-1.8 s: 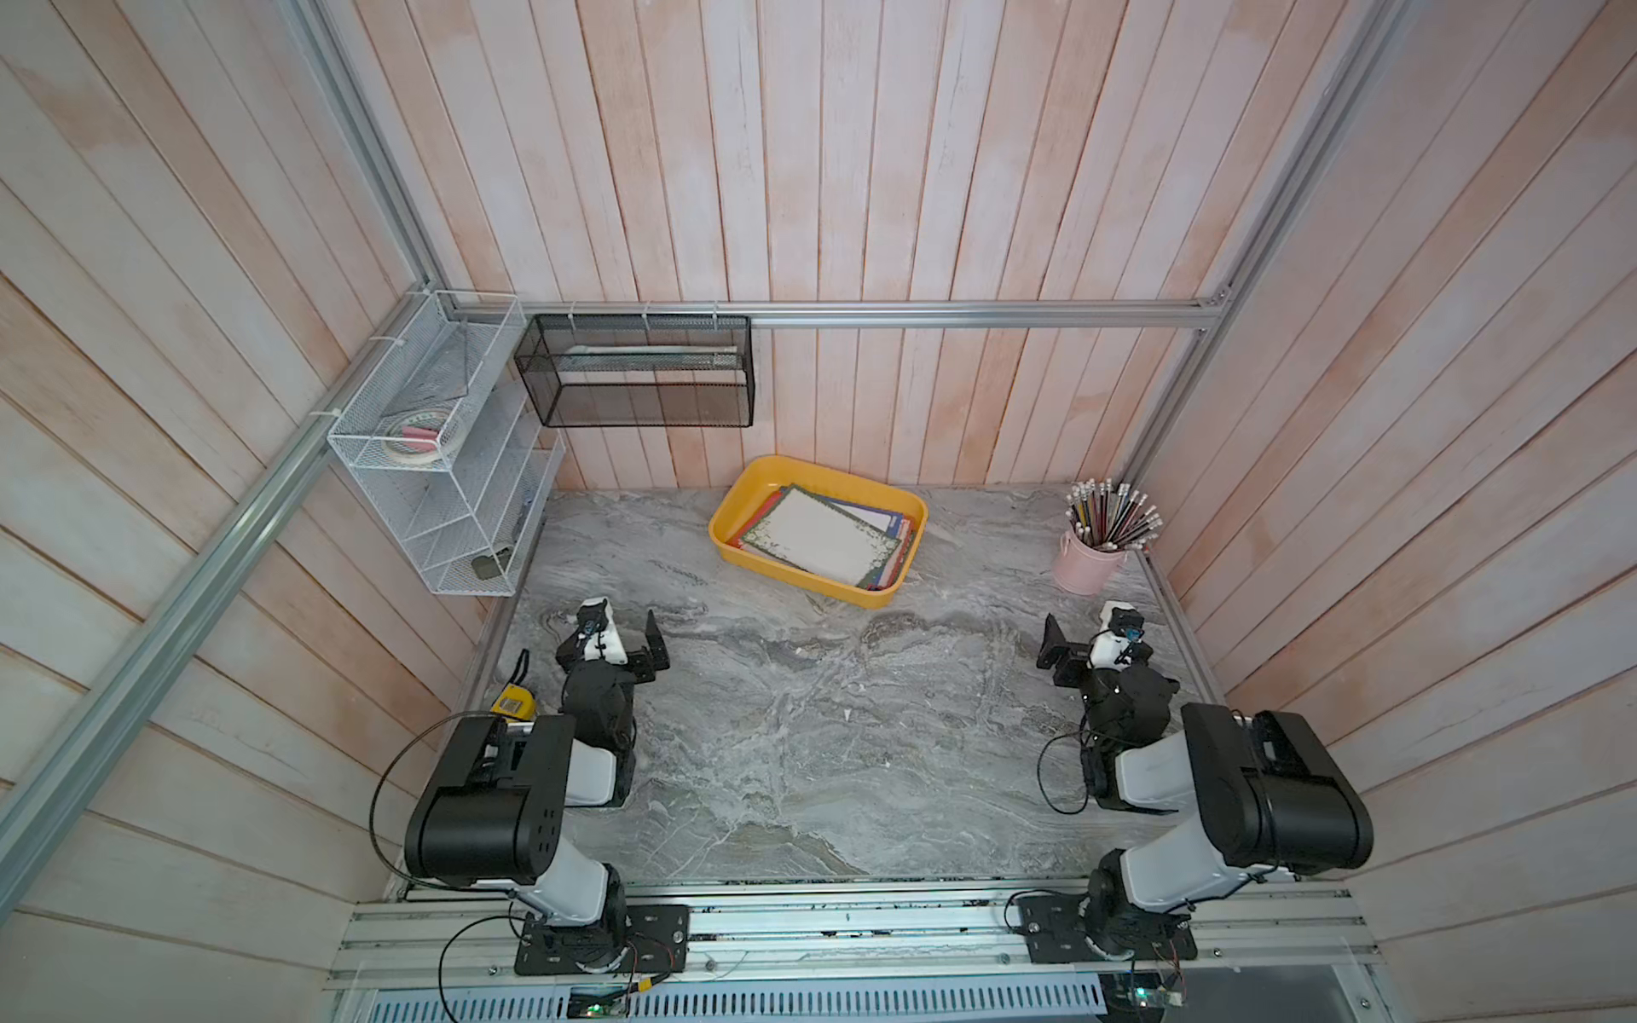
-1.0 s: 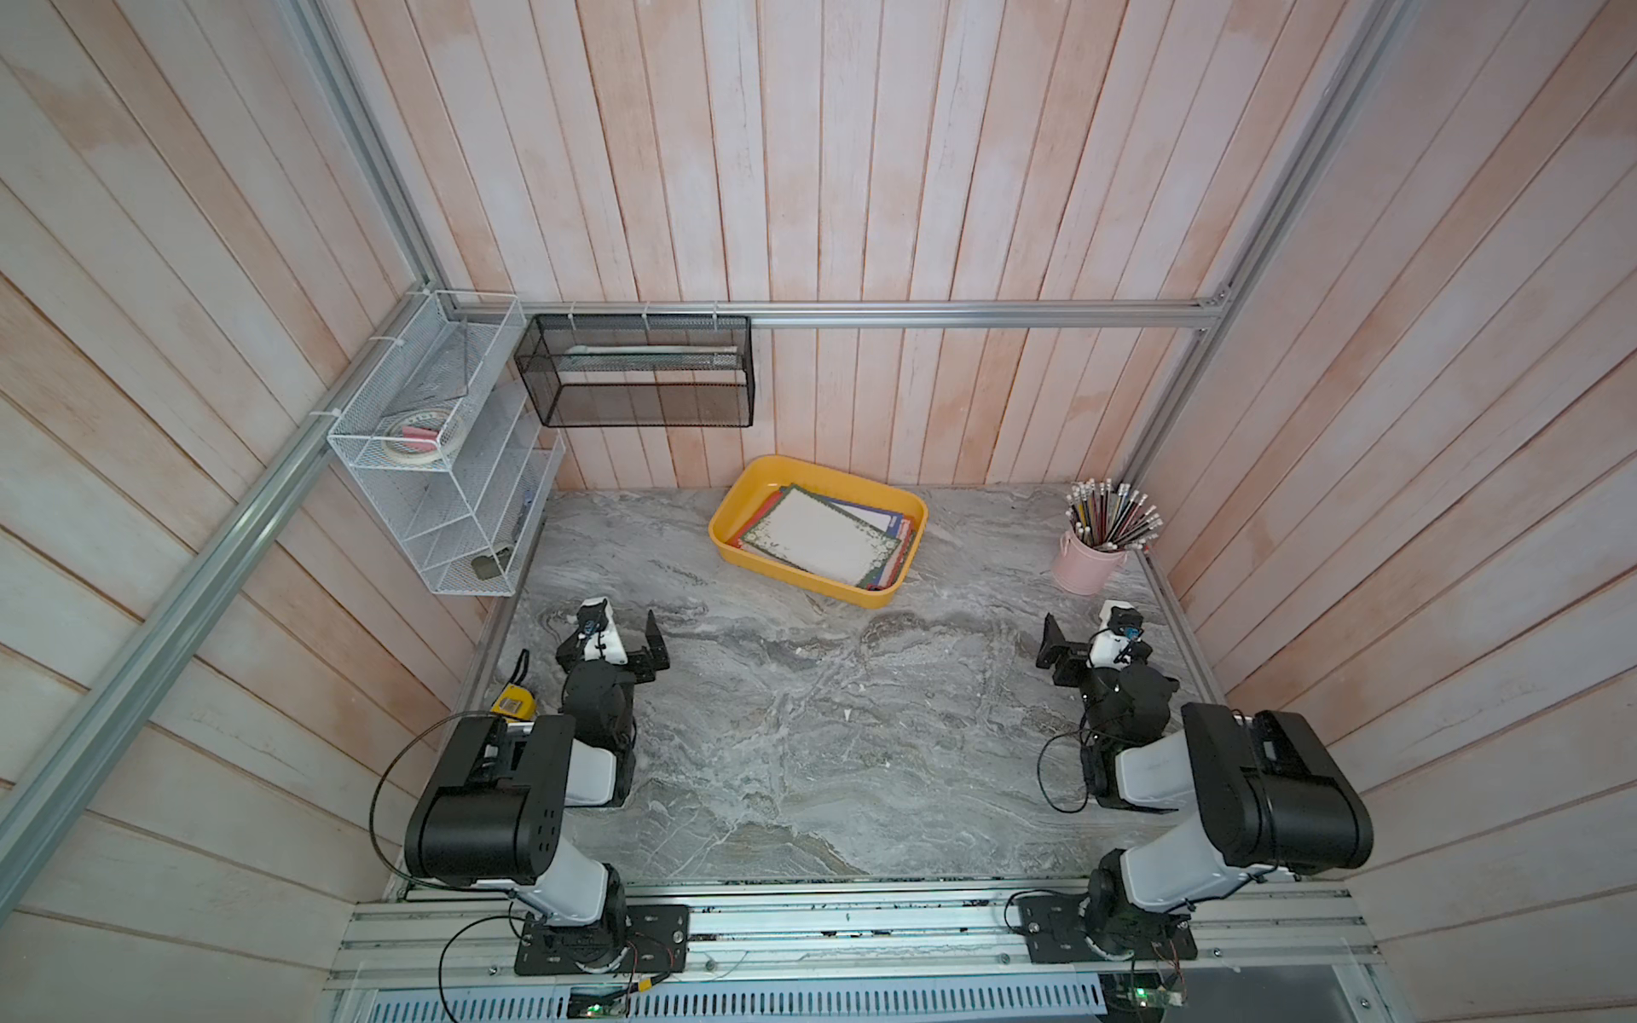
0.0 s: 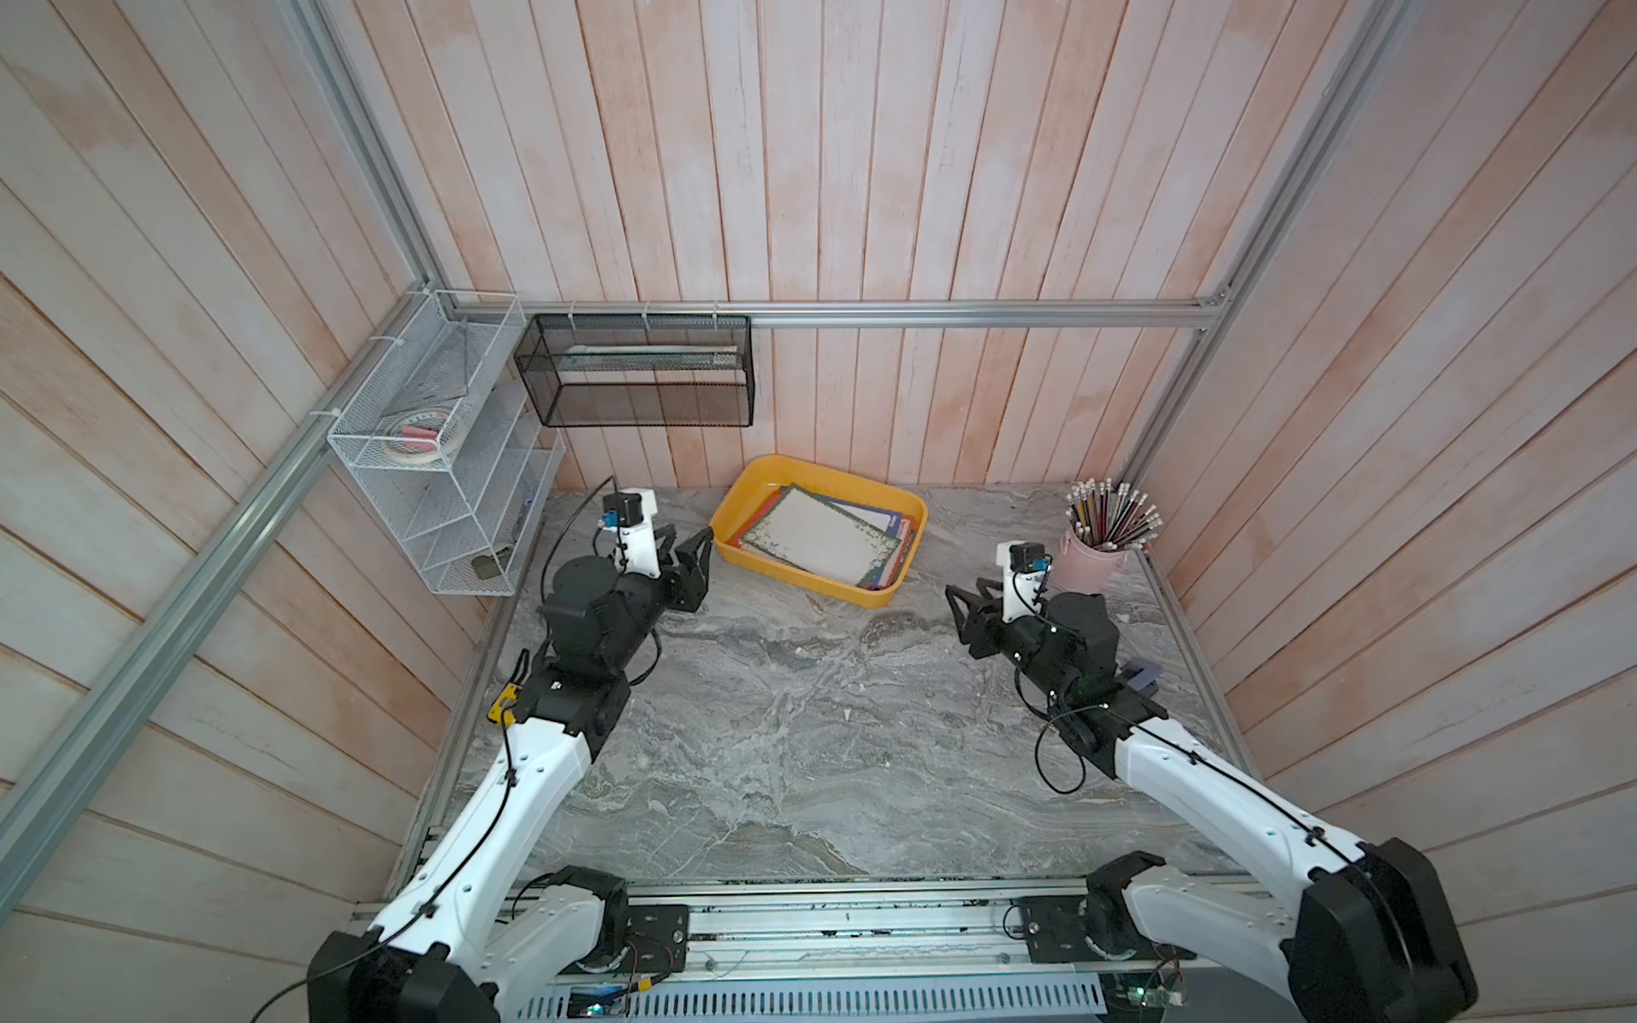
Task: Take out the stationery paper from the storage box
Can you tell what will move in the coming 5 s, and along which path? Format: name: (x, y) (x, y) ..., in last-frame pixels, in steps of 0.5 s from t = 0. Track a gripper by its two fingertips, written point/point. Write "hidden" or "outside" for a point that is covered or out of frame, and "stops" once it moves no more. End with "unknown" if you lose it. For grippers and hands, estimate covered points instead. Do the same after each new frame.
yellow storage box: (818, 529) (818, 529) (818, 529) (818, 529) (818, 529) (818, 529) (803, 529) (778, 529) (773, 537) stops
green-bordered stationery paper: (818, 537) (818, 537) (818, 537) (818, 537) (818, 537) (818, 537) (804, 538) (781, 539) (776, 548) stops
robot's left gripper: (677, 528)/(711, 531) (730, 521)/(731, 521) (745, 493)/(746, 494) (751, 491)/(752, 491) (758, 499)/(759, 499) (753, 521)/(754, 521) (744, 538)/(745, 538) (744, 567)/(745, 566) (758, 580)/(762, 578) (761, 603)/(770, 598) (741, 579)/(750, 575)
robot's right gripper: (949, 590)/(975, 584) (894, 630)/(902, 630) (883, 622)/(892, 623) (869, 621)/(879, 623) (863, 612)/(874, 615) (874, 617)/(887, 620) (891, 607)/(904, 611) (887, 589)/(900, 594) (872, 591)/(885, 595) (849, 594)/(862, 598) (851, 609)/(864, 612)

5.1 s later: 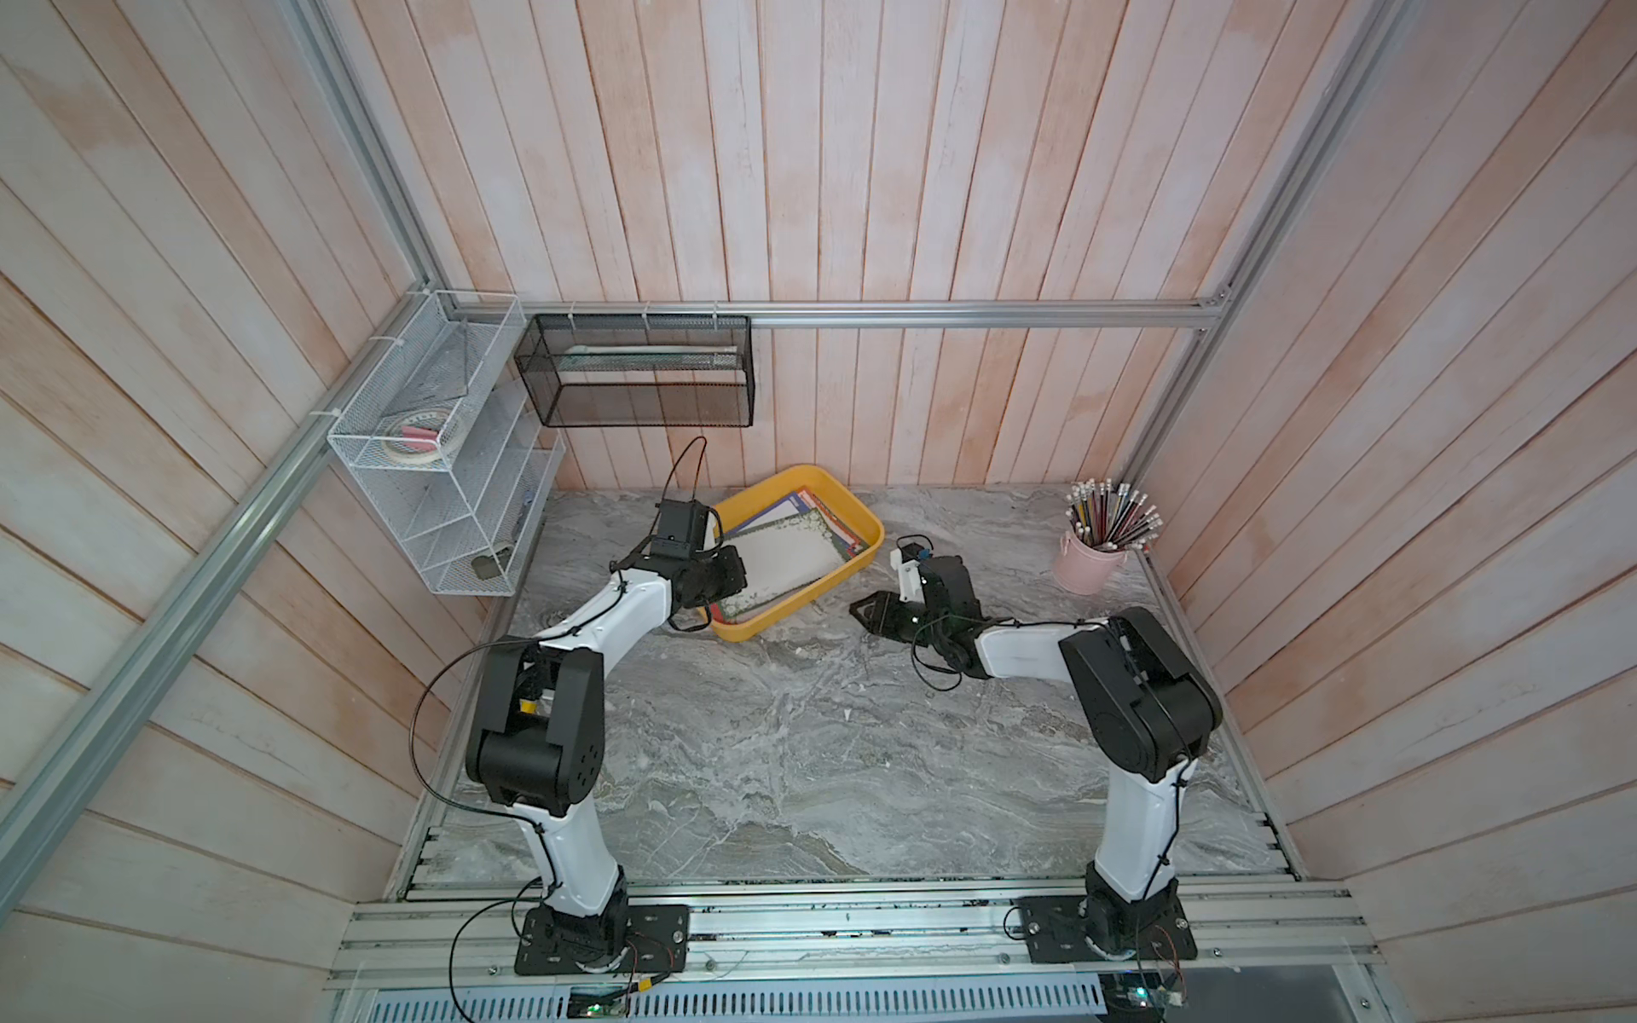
yellow storage box: (773, 550) (773, 550) (765, 560) (759, 578) (756, 587) (747, 598) (745, 606) (741, 614) stops
green-bordered stationery paper: (775, 560) (775, 560) (770, 568) (766, 584) (763, 592) (757, 604) (753, 613) (750, 622) stops
robot's left gripper: (734, 578)/(742, 574) (722, 589)/(730, 586) (732, 625)/(740, 621) (745, 654)/(753, 650) (715, 628)/(719, 627) (714, 666)/(716, 666) (745, 687)/(747, 686) (761, 717)/(763, 717) (758, 756)/(760, 755) (756, 766)/(759, 765) (742, 721)/(744, 720)
robot's right gripper: (850, 609)/(863, 612) (845, 605)/(858, 609) (839, 601)/(851, 605) (838, 614)/(851, 618) (839, 619)/(852, 623) (833, 613)/(846, 616) (830, 618)/(843, 621) (820, 641)/(832, 643) (817, 678)/(830, 679) stops

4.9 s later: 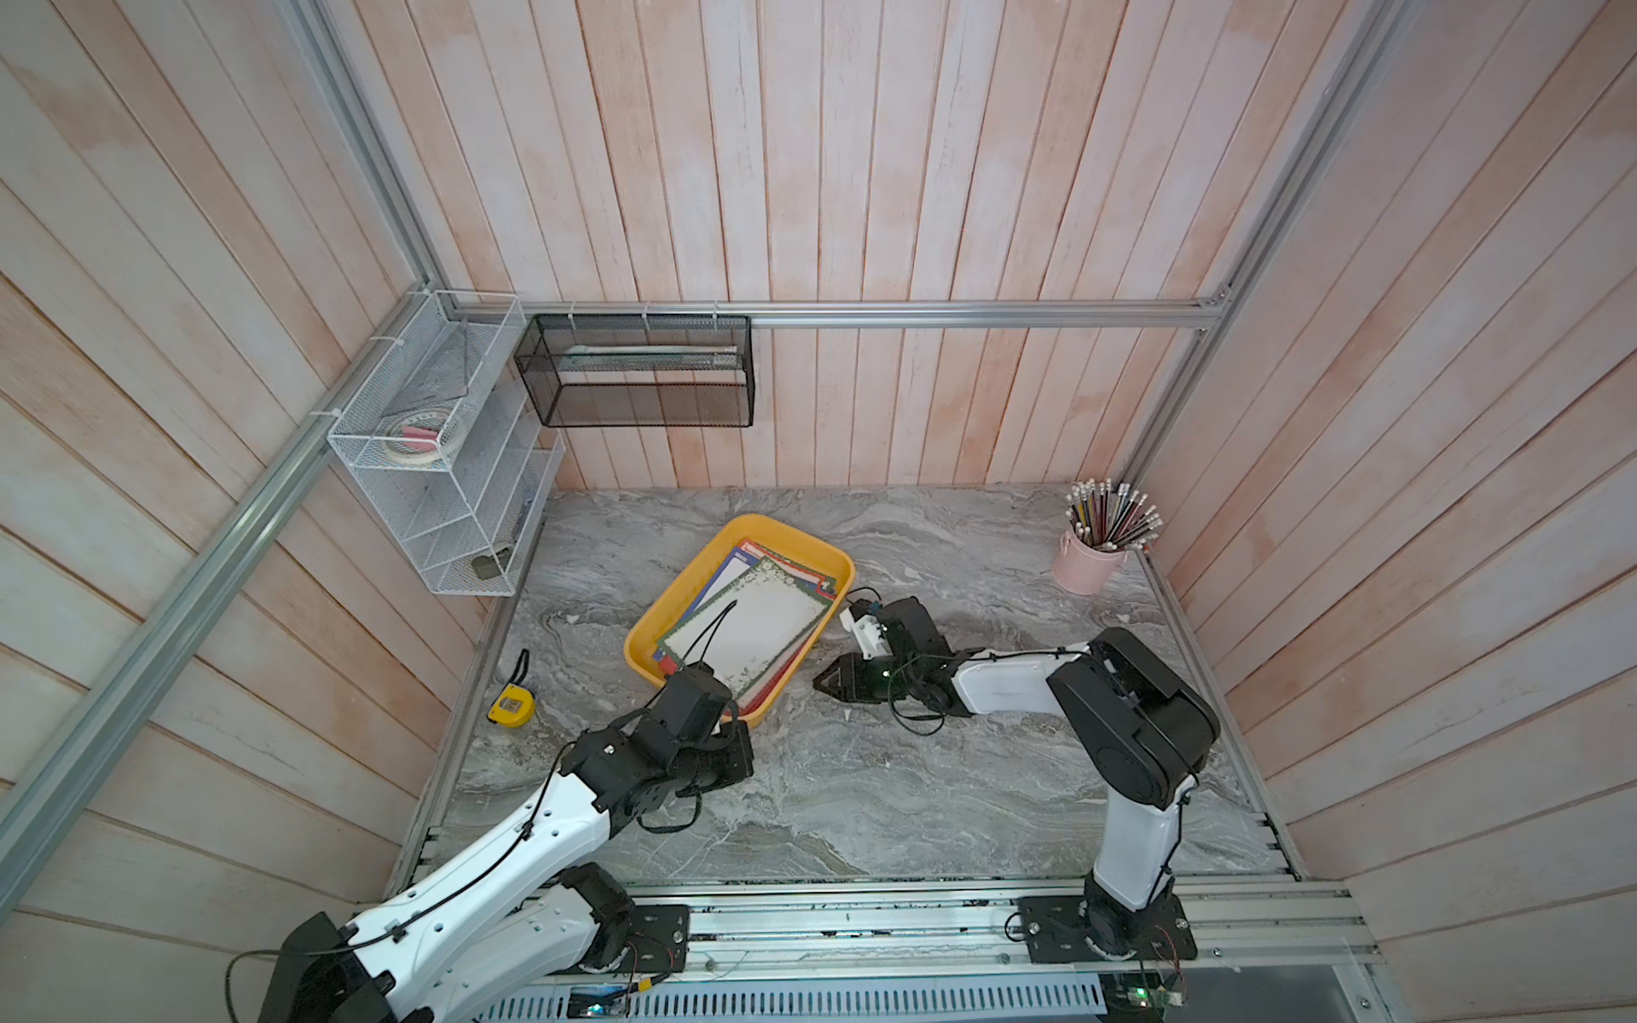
yellow storage box: (739, 619) (738, 622) (738, 626) (737, 629) (733, 640) (725, 660) (716, 673) (707, 684) stops
green-bordered stationery paper: (747, 627) (746, 629) (745, 632) (744, 634) (740, 647) (733, 670) (724, 684) (715, 696) stops
robot's left gripper: (748, 752)/(751, 751) (708, 685)/(709, 685) (712, 695)/(713, 695) (719, 710)/(721, 710) (736, 733)/(740, 733) (752, 762)/(755, 761) (761, 785)/(764, 784) (759, 789)/(762, 788) (760, 789)/(763, 788) (752, 776)/(757, 775) (705, 672)/(717, 669)
robot's right gripper: (815, 683)/(828, 684) (824, 659)/(824, 659) (822, 650)/(823, 650) (819, 647)/(821, 647) (817, 649)/(819, 650) (814, 652)/(817, 652) (803, 665)/(806, 665) (794, 669)/(797, 669) (794, 669)/(797, 669) (794, 669)/(798, 669) (818, 659)/(823, 659)

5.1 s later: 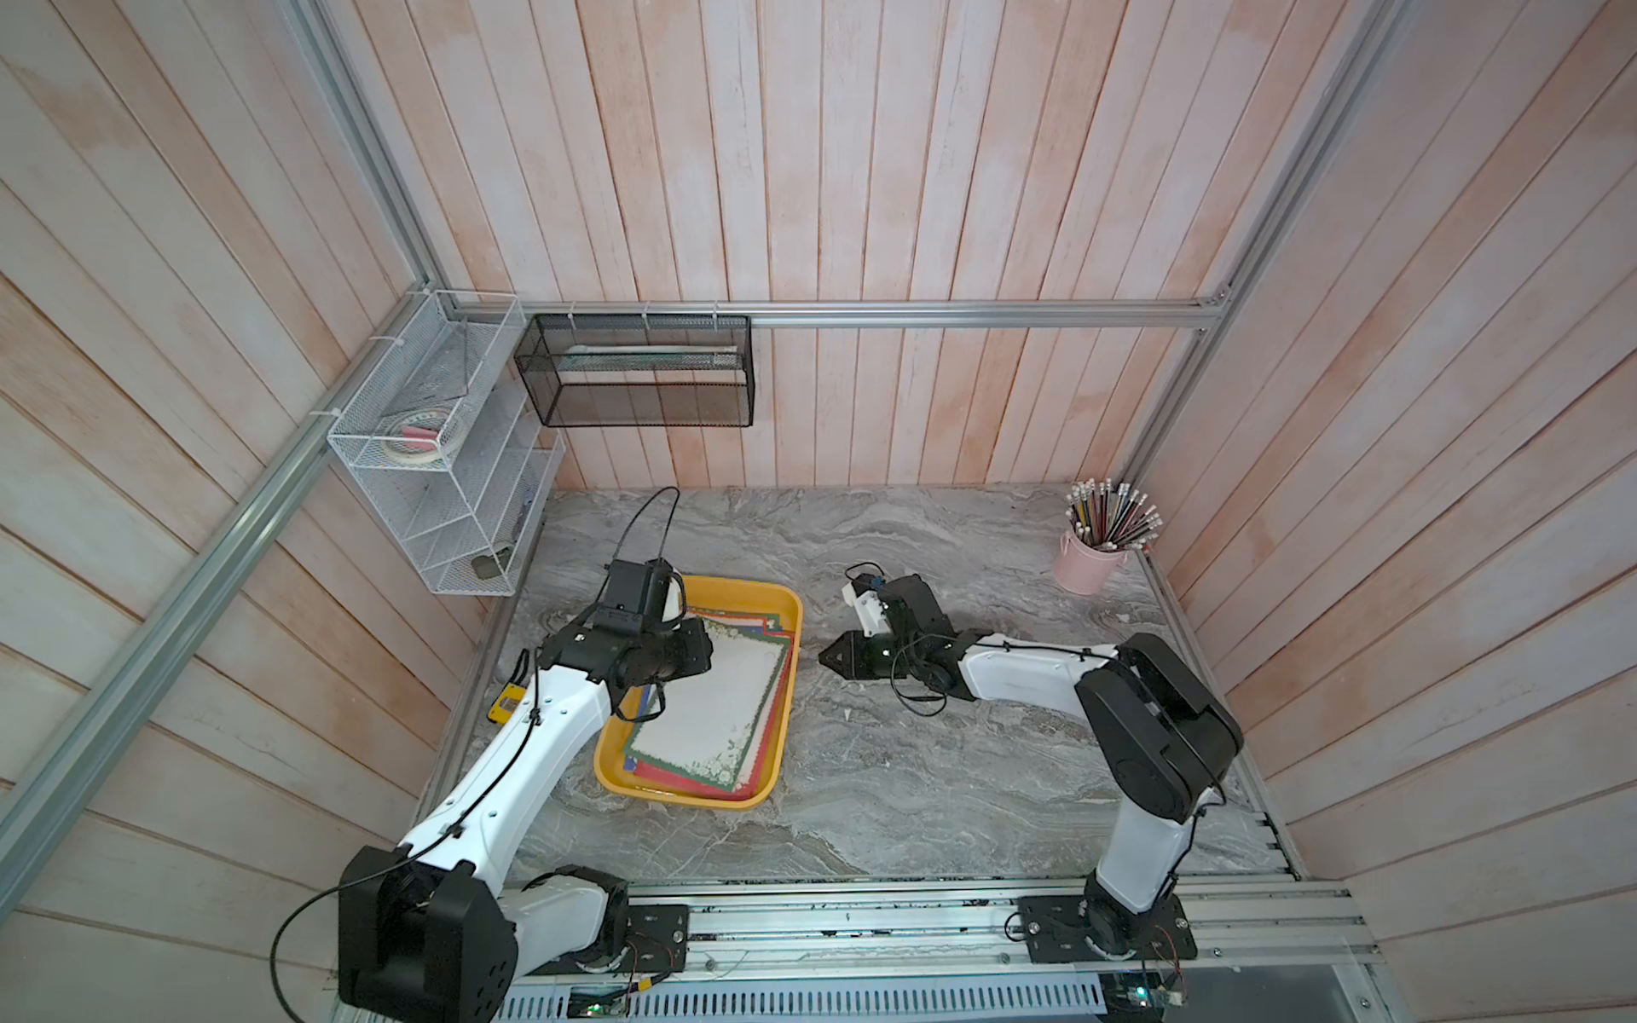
robot's left gripper: (690, 650)/(709, 645) (657, 626)/(677, 619) (665, 646)/(684, 639) (660, 655)/(682, 648) (661, 660)/(683, 653) stops
robot's right gripper: (820, 659)/(828, 659) (792, 673)/(806, 673) (788, 684)/(804, 685) (785, 685)/(801, 686) (780, 692)/(796, 693) stops

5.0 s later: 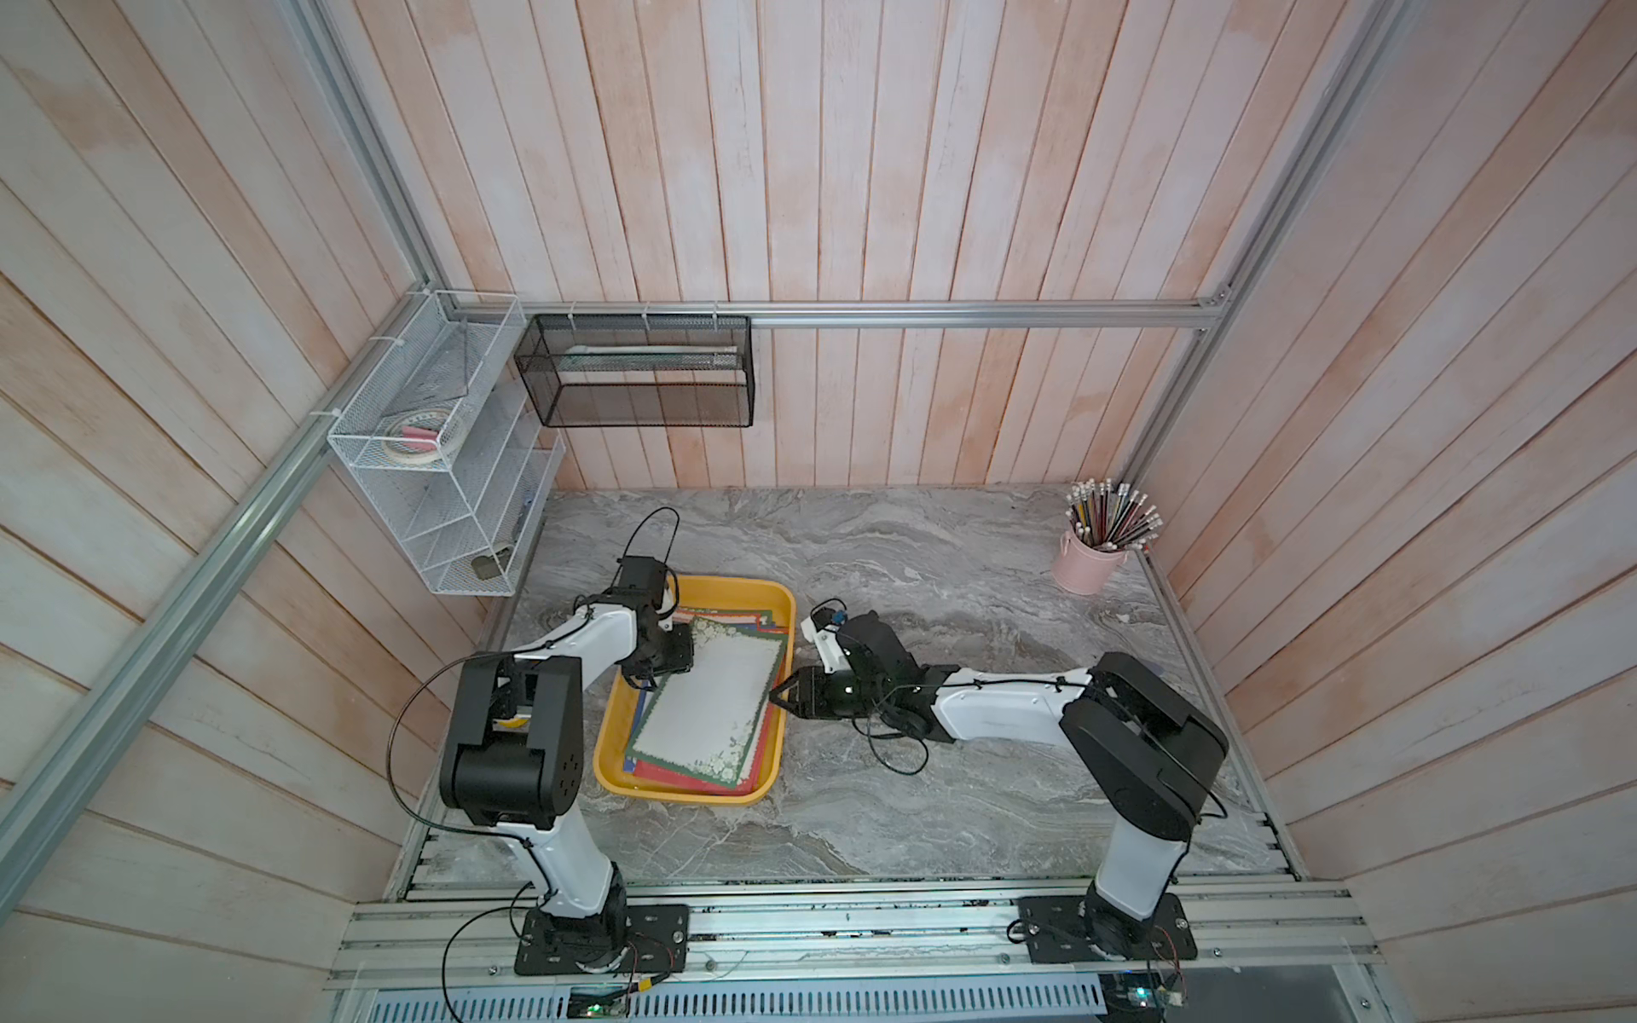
green-bordered stationery paper: (706, 701) (714, 698) (724, 701) (729, 703) (734, 706) (737, 707) (740, 708) (742, 708) (742, 708) (745, 690) (737, 651)
robot's left gripper: (667, 665)/(689, 662) (678, 660)/(696, 657) (695, 667)/(711, 663) (699, 679)/(717, 673) (707, 677)/(722, 670) (725, 677)/(737, 670) (716, 688)/(731, 680) (725, 685)/(737, 679) (729, 692)/(740, 685) (722, 668)/(723, 668) (708, 629)/(709, 629)
robot's right gripper: (771, 696)/(786, 697) (770, 697)/(785, 698) (767, 697)/(782, 698) (767, 697)/(782, 698) (767, 697)/(782, 698) (767, 697)/(782, 698) (767, 697)/(782, 698) (767, 697)/(782, 698) (767, 696)/(782, 697) (764, 690)/(793, 691) (771, 658)/(806, 656)

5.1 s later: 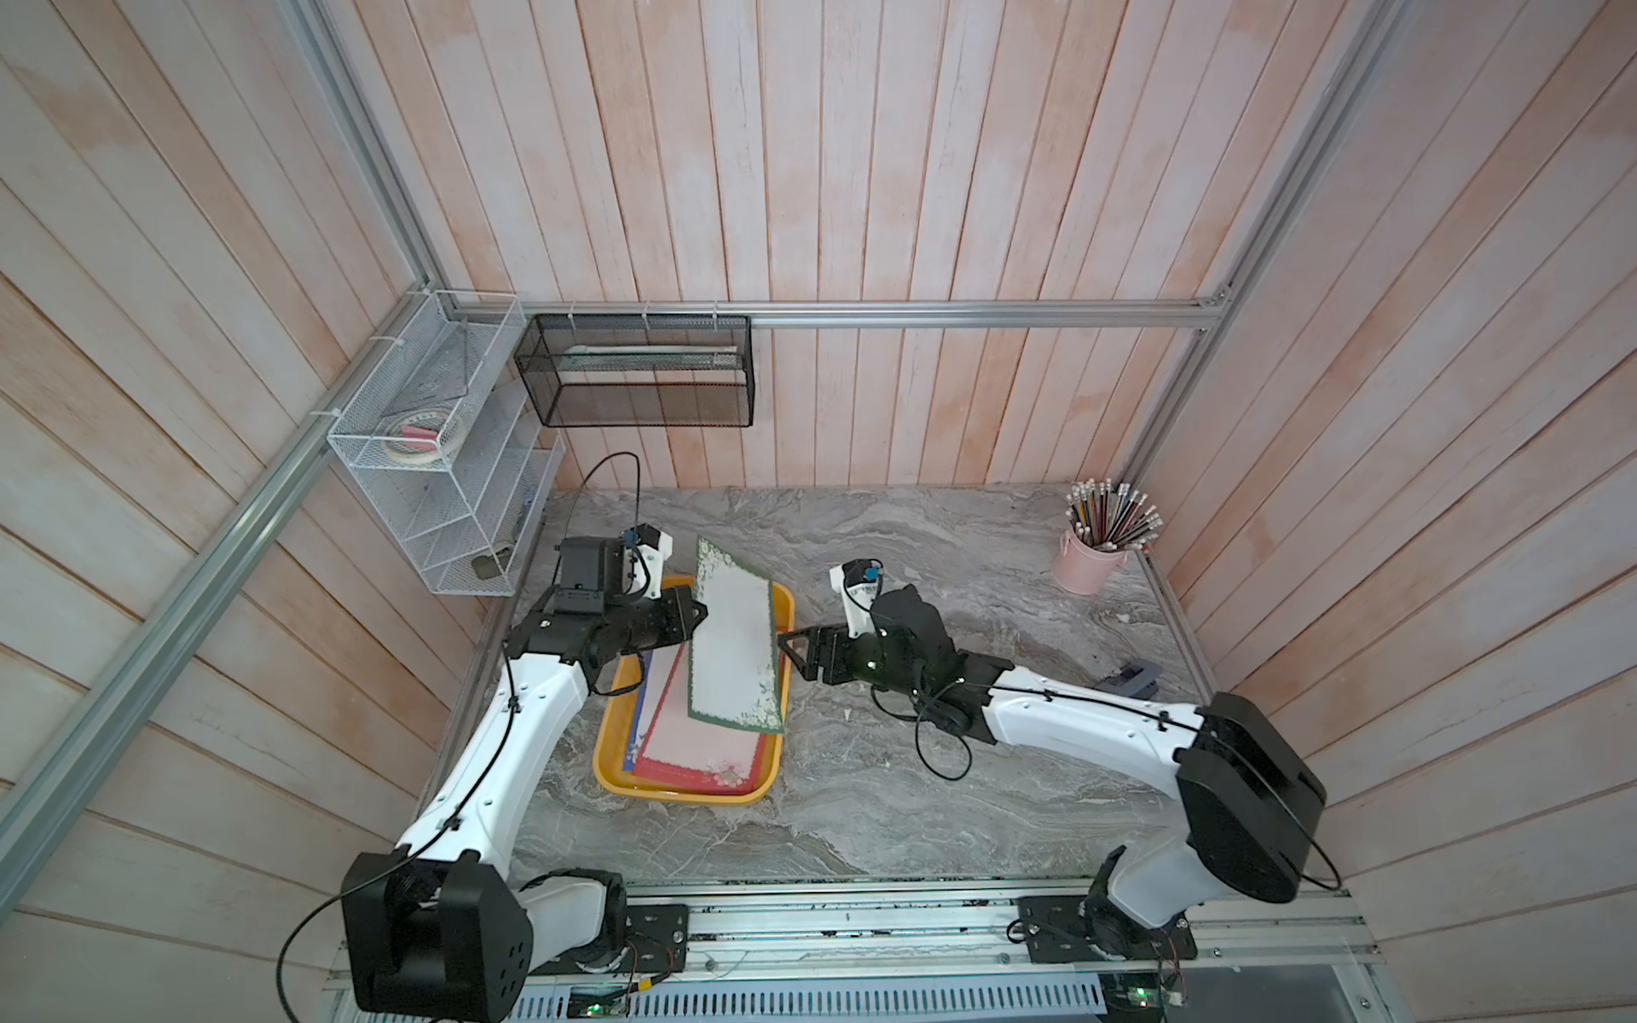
green-bordered stationery paper: (734, 639) (762, 540) (814, 522) (832, 578) (834, 586) (838, 590) (844, 592) (851, 586) (859, 586) (879, 588) (900, 591)
robot's left gripper: (705, 609)/(706, 609) (706, 519)/(707, 520) (764, 546)/(764, 547) (764, 575)/(764, 577) (764, 577)/(764, 579) (769, 581)/(769, 583) (772, 582)/(772, 584) (771, 561)/(773, 614) (767, 549)/(775, 634) (756, 541)/(772, 629) (751, 535)/(771, 621)
robot's right gripper: (782, 637)/(818, 631) (928, 596)/(987, 559) (959, 640)/(1022, 572) (887, 651)/(919, 595) (872, 638)/(891, 595) (865, 640)/(879, 597) (867, 617)/(868, 617) (870, 607)/(870, 607) (874, 606)/(874, 606) (888, 615)/(889, 615) (919, 603)/(919, 603)

